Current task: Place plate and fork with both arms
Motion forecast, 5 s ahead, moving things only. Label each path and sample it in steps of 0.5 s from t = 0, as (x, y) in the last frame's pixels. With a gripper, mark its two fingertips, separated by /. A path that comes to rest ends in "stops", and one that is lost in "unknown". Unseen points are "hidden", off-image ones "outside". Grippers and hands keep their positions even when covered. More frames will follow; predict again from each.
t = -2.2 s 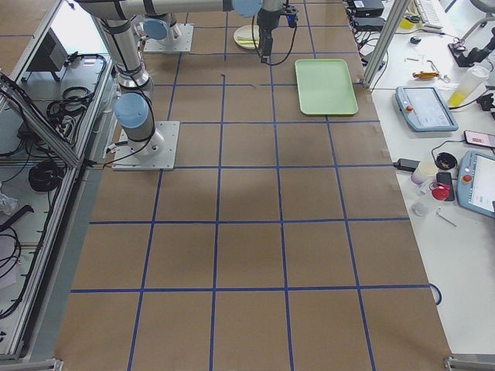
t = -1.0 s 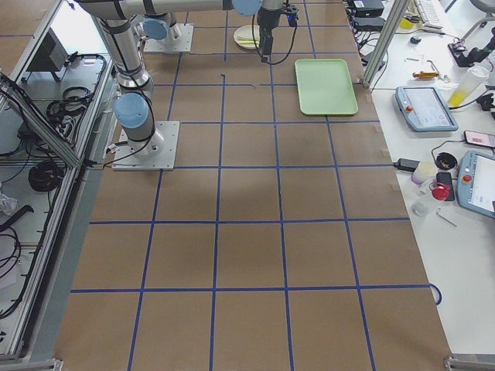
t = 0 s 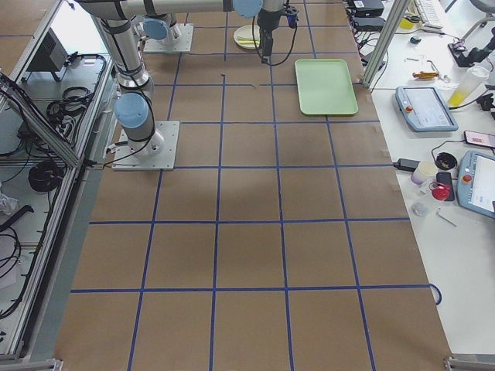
robot's left gripper: outside/(267, 8) outside/(269, 9) (271, 1)/(271, 10) (271, 2)/(271, 11) (268, 3)/(268, 12) outside/(268, 9) outside/(267, 5) outside/(266, 1) outside/(262, 1) (252, 3)/(255, 12) (250, 14)/(252, 21)
robot's right gripper: (262, 49)/(264, 63) (261, 49)/(263, 63) (262, 50)/(264, 64) (263, 49)/(264, 63) (263, 48)/(265, 62) (262, 51)/(264, 65) (262, 51)/(264, 66) (262, 53)/(263, 68) (260, 56)/(261, 71) (258, 60)/(260, 74) (258, 61)/(259, 76)

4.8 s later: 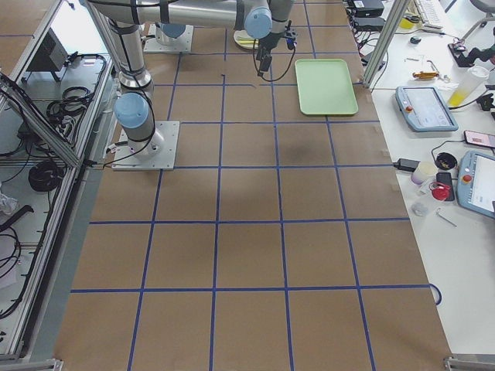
cream round plate: (250, 37) (250, 37) (250, 37) (250, 37) (251, 36) hidden hidden hidden (319, 52) (321, 61) (323, 73)
yellow plastic fork: (250, 42) (250, 42) (250, 42) (250, 42) (251, 42) hidden hidden hidden (319, 59) (321, 68) (323, 80)
pale green spoon: (248, 39) (248, 39) (248, 39) (249, 38) (249, 38) hidden hidden hidden (317, 55) (319, 64) (321, 76)
robot's left gripper: (250, 11)/(253, 19) (250, 18)/(252, 25) (248, 23)/(249, 29) (247, 28)/(248, 30) (252, 25)/(252, 26) (260, 16)/(260, 17) (271, 20)/(271, 20) (287, 32)/(288, 32) (304, 41)/(304, 41) (316, 51)/(316, 51) (314, 64)/(315, 64)

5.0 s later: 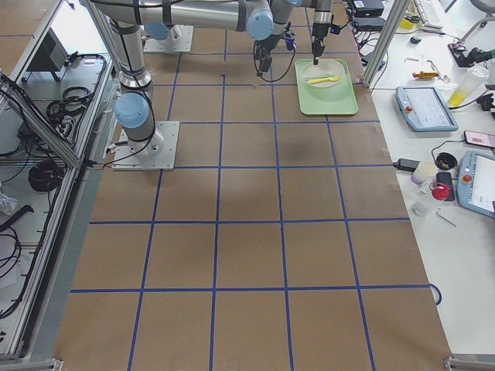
robot's left gripper: (315, 63)/(315, 63) (313, 69)/(314, 69) (313, 69)/(315, 70) (317, 47)/(322, 50) (301, 17)/(304, 24) outside/(287, 5) outside/(282, 9) (279, 3)/(280, 12) (279, 5)/(280, 15) stops
robot's right gripper: (256, 60)/(259, 76) (256, 60)/(258, 76) (256, 59)/(259, 75) (262, 60)/(265, 75) (280, 67)/(281, 82) (294, 68)/(296, 83) (310, 70)/(311, 82) (319, 74)/(320, 84) (320, 79)/(321, 86) (318, 83)/(319, 89) (316, 84)/(317, 90)

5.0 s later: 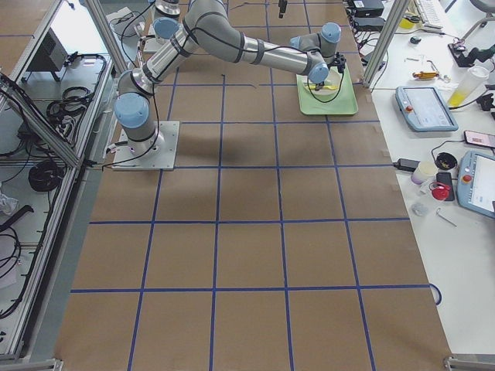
robot's right gripper: (316, 84)/(317, 90) (317, 83)/(318, 89) (317, 84)/(318, 90) (316, 85)/(317, 91) (316, 87)/(316, 90) (318, 81)/(318, 84) (318, 77)/(318, 77) (315, 82)/(315, 82) (315, 79)/(315, 85) (319, 77)/(320, 88) (321, 79)/(321, 88)

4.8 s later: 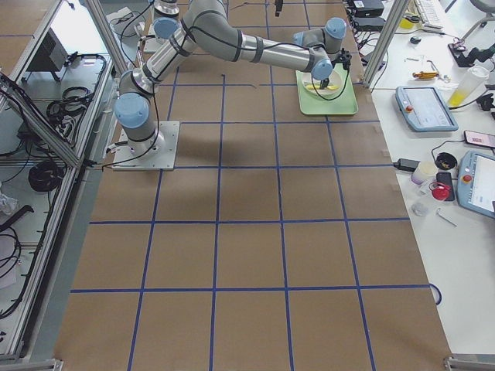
yellow plastic fork: (321, 87) (321, 87) (321, 87) (322, 85) (323, 82) (324, 80) (323, 84) (323, 92) (322, 99) stops
robot's right gripper: (321, 77)/(322, 90) (320, 82)/(320, 88) (318, 84)/(318, 90) (317, 87)/(317, 90) (318, 85)/(318, 87) (320, 78)/(320, 80) (318, 93)/(318, 95) (317, 98)/(317, 100) (317, 101)/(318, 103) (317, 97)/(319, 106) (317, 86)/(322, 102)

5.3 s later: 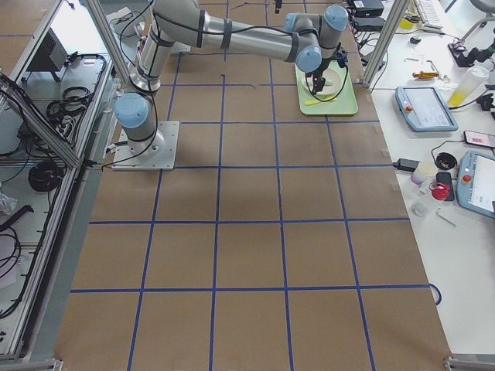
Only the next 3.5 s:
robot's left gripper: (275, 3)/(276, 13) outside/(273, 6) outside outside outside/(275, 1) outside/(269, 7) outside/(267, 2) outside/(267, 3)
robot's right gripper: (310, 79)/(314, 95) (293, 64)/(298, 79) (282, 57)/(286, 72) (276, 57)/(281, 72) (274, 53)/(278, 68) (273, 51)/(277, 66) stops

